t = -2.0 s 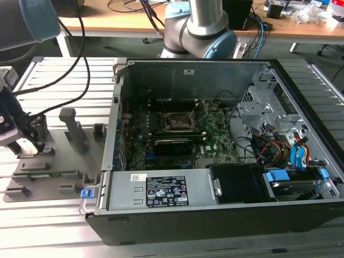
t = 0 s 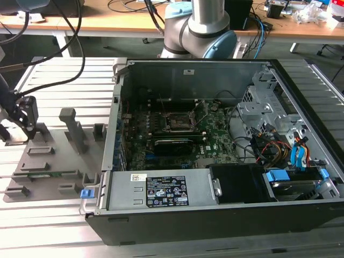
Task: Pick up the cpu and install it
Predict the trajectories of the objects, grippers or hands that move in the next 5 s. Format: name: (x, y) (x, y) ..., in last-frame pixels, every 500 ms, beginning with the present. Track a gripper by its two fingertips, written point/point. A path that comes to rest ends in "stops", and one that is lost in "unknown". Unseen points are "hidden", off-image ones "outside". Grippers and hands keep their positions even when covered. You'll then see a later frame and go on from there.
silver square CPU: (17, 137) (15, 134) (13, 132) (10, 127) (4, 120) (2, 115) (0, 112) hidden hidden hidden hidden
gripper: (39, 142)/(19, 144) (37, 139)/(17, 142) (36, 138)/(15, 140) (33, 133)/(11, 135) (29, 128)/(7, 130) (26, 123)/(3, 125) (23, 120)/outside (20, 115)/outside (15, 108)/outside (10, 101)/outside (5, 95)/outside

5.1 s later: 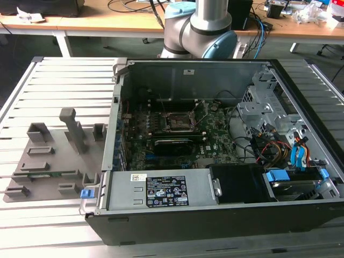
silver square CPU: hidden hidden hidden hidden hidden hidden (11, 57) (30, 59) (51, 62) (73, 64) (95, 66)
gripper: (4, 93)/outside outside outside outside outside (7, 71)/outside (37, 74)/(9, 75) (54, 76)/(27, 76) (74, 77)/(47, 78) (100, 79)/(75, 79) (117, 80)/(93, 80)

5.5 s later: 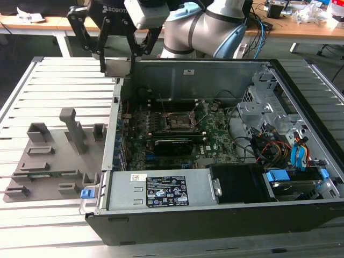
silver square CPU: (118, 68) (131, 70) (145, 72) (156, 74) (167, 76) (177, 78) (180, 79) (183, 79) (186, 80) (189, 80) (192, 81)
gripper: (133, 82)/(110, 81) (143, 83)/(120, 82) (156, 84)/(134, 83) (170, 86)/(149, 85) (179, 88)/(159, 86) (183, 87)/(165, 85) (187, 87)/(169, 85) (189, 87)/(172, 85) (191, 87)/(174, 84) (191, 87)/(175, 84) (196, 87)/(180, 86)

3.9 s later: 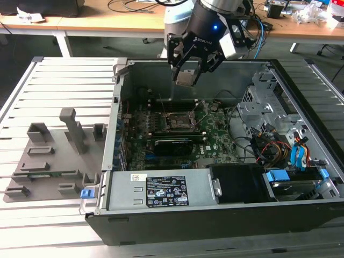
silver square CPU: (185, 80) (188, 80) (191, 81) (194, 81) (204, 83) (202, 84) (201, 85) (198, 86) (194, 87) stops
gripper: (191, 87)/(174, 84) (191, 87)/(174, 84) (196, 87)/(179, 86) (201, 88)/(184, 87) (209, 88)/(192, 89) (207, 90)/(190, 91) (207, 90)/(190, 91) (204, 91)/(187, 92) (201, 92)/(183, 93) stops

